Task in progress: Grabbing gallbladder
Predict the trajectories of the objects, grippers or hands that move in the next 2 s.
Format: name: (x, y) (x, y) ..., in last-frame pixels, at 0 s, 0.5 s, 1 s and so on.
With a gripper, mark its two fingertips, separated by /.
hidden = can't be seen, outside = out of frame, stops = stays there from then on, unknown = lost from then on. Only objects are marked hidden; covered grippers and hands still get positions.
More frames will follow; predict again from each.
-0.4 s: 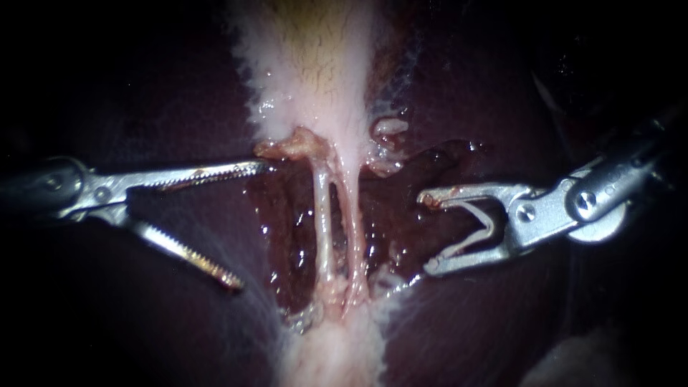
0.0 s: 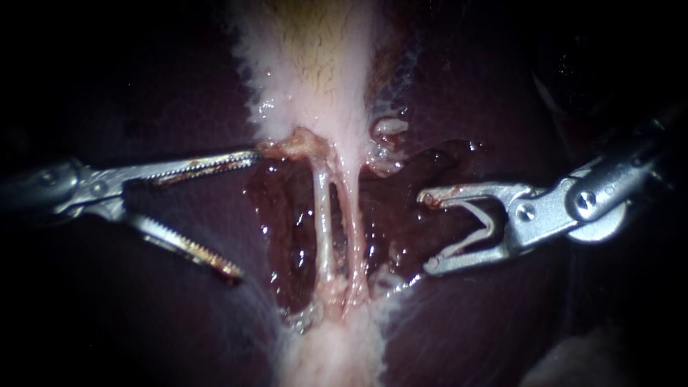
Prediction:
left gripper: (258, 157)/(240, 275) (285, 110)/(265, 219) (300, 121)/(292, 196) (304, 145)/(303, 163) (295, 138)/(294, 155)

